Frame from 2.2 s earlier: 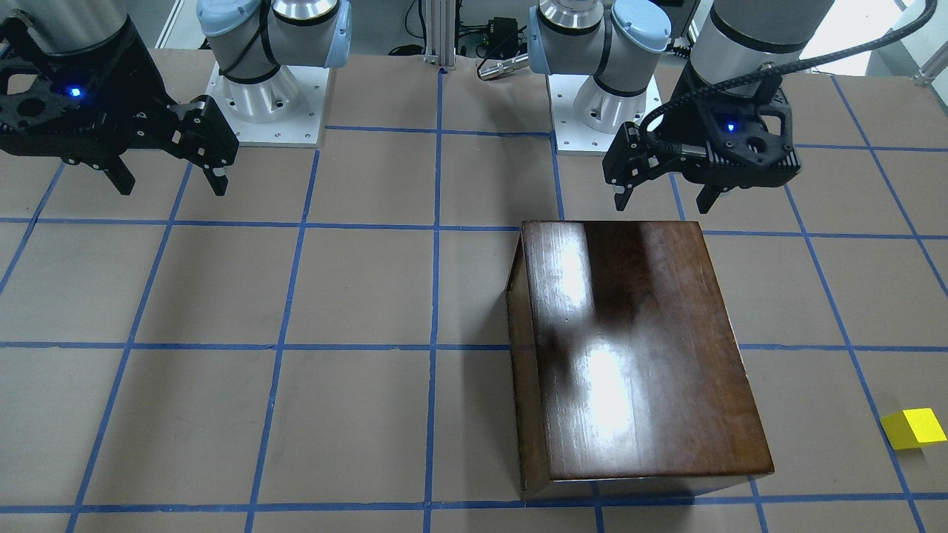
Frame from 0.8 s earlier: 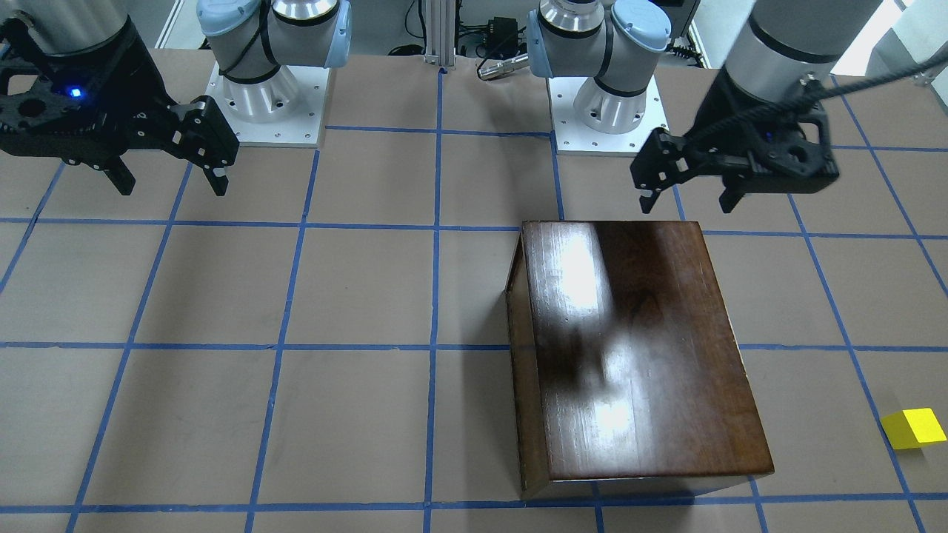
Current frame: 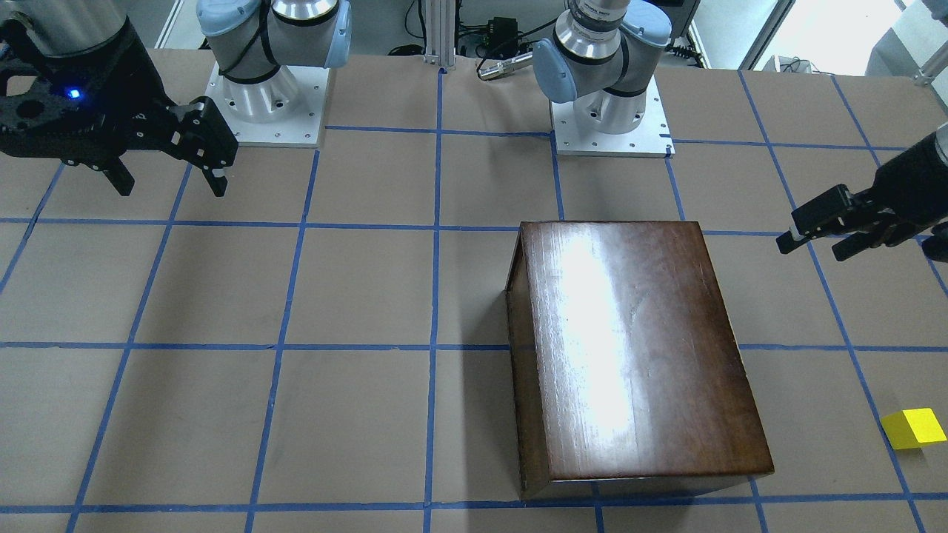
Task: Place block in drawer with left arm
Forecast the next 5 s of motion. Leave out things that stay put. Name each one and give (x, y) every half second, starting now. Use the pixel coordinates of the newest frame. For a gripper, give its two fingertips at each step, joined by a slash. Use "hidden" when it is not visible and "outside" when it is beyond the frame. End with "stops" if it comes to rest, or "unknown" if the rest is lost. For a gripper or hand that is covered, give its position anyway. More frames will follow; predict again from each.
robot's left gripper: (830, 257)/(778, 250) (815, 308)/(769, 295) (791, 330)/(748, 317) (769, 336)/(730, 328) (767, 341)/(729, 336) (759, 348)/(722, 344) (754, 351)/(715, 346) (759, 357)/(719, 351) (765, 359)/(724, 353) (776, 361)/(734, 355) (797, 360)/(756, 355)

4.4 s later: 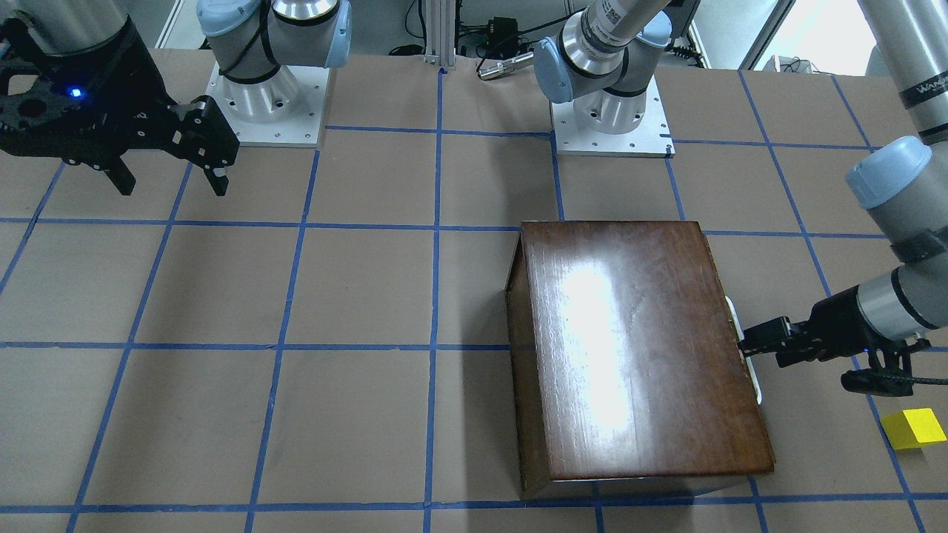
wooden drawer with white handle: (658, 349) (674, 349) (688, 348) (700, 347) (711, 346) (721, 345) stops
robot's left gripper: (774, 361)/(732, 355) (796, 360)/(754, 355) (804, 359)/(763, 354) (817, 355)/(777, 351) (829, 351)/(790, 347) (841, 346)/(803, 343) (845, 346)/(807, 342) (847, 344)/(809, 341) (860, 336)/(820, 332) (927, 324)/(878, 313) outside/(927, 332)

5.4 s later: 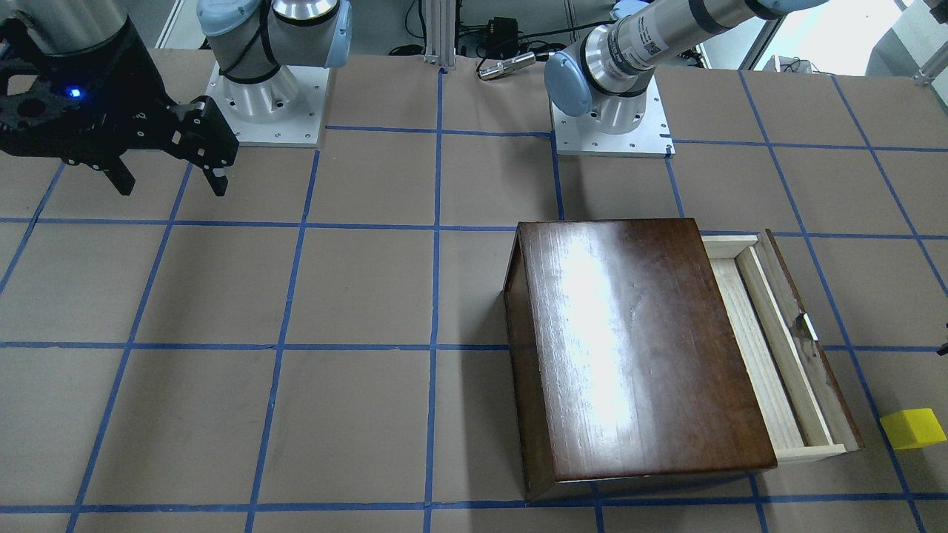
yellow block: (912, 428) (912, 428) (912, 428) (912, 428) (912, 428) (912, 428) (912, 428) (912, 428) (912, 428) (916, 427) (931, 414)
robot's left gripper: outside/(942, 352) outside/(936, 373) outside/(926, 391) (944, 449)/(913, 396) (932, 452)/(902, 399) (932, 452)/(902, 399) (929, 452)/(900, 401) (923, 451)/(898, 405) (920, 449)/(897, 408) (916, 445)/(899, 414) (925, 445)/(907, 413)

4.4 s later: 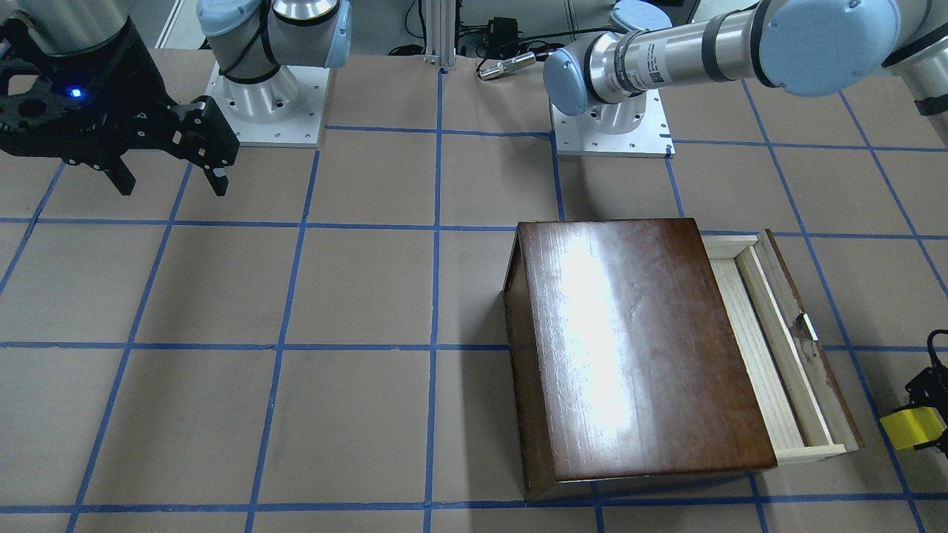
yellow block: (914, 428) (929, 416) (941, 403) (891, 377) (841, 351) (791, 326) (782, 330) (774, 333) (765, 337) stops
robot's left gripper: (916, 445)/(898, 414) (922, 445)/(904, 414) outside/(933, 388) (936, 363)/(917, 325) (845, 330)/(830, 294) (798, 346)/(784, 311) (783, 355)/(770, 320) (774, 357)/(761, 323) (768, 357)/(756, 323) (771, 363)/(755, 319) (784, 357)/(764, 310)

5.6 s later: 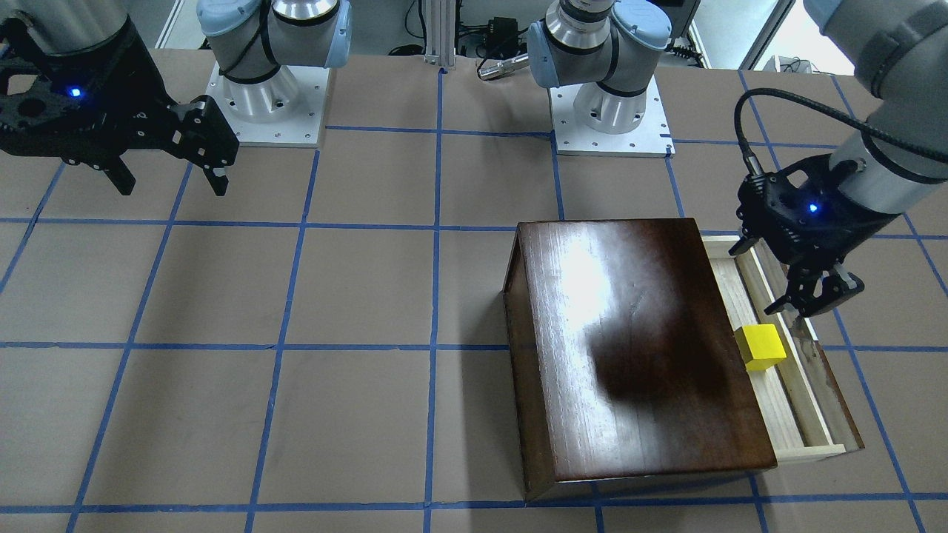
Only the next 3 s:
robot's left gripper: (766, 309)/(734, 257) (719, 272)/(661, 225) (710, 253)/(634, 229) (712, 228)/(635, 219) (713, 209)/(636, 204) (715, 197)/(638, 192) (719, 194)/(641, 189)

